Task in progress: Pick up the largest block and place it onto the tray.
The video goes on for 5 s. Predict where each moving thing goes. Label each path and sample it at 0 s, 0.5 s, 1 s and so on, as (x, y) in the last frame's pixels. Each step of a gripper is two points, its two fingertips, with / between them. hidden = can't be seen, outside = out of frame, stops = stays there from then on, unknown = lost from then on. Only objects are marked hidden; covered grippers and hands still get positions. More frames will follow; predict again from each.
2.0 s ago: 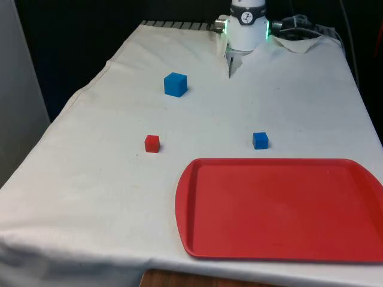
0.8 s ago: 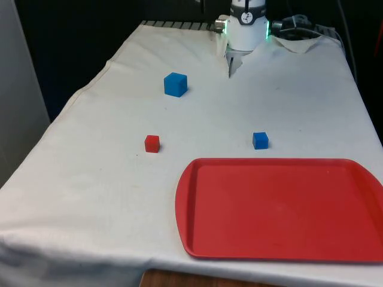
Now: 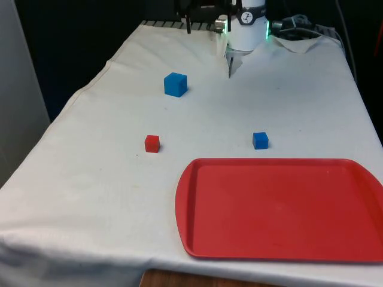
black two-finger gripper: (189, 33)/(229, 31) (185, 40)/(224, 38) (176, 46)/(213, 44) (171, 52)/(207, 52) (169, 61)/(203, 63) (164, 62)/(197, 66) (165, 64)/(197, 69) (162, 68)/(192, 73) (159, 70)/(188, 77) (162, 71)/(190, 79) (159, 70)/(187, 78)

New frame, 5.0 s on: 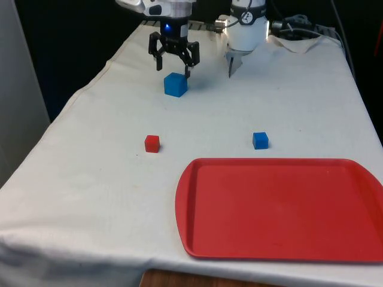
large blue cube: (175, 84) (175, 84) (175, 84) (173, 84) (171, 84) (168, 81) (167, 78) (169, 78) (175, 80) (183, 80) (189, 87)
black two-finger gripper: (159, 70)/(187, 78) (162, 72)/(190, 80) (161, 75)/(189, 84) (163, 81)/(183, 87) (162, 80)/(180, 87) (158, 76)/(178, 83) (157, 72)/(178, 80) (159, 72)/(181, 81) (164, 74)/(187, 82) (171, 74)/(196, 83) (177, 82)/(204, 91)

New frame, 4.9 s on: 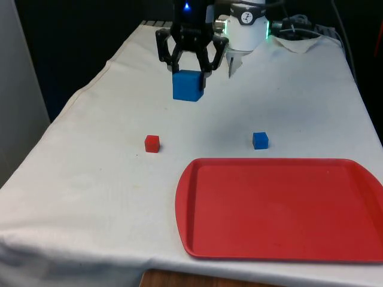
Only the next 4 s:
large blue cube: (188, 85) (195, 93) (205, 102) (216, 117) (228, 142) (242, 166) (256, 178) (260, 180) (260, 181)
black two-finger gripper: (176, 80)/(202, 89) (182, 90)/(210, 97) (191, 100)/(220, 106) (201, 116)/(231, 121) (213, 142)/(243, 146) (227, 167)/(257, 170) (241, 179)/(271, 181) (239, 179)/(283, 180) (239, 167)/(288, 167)

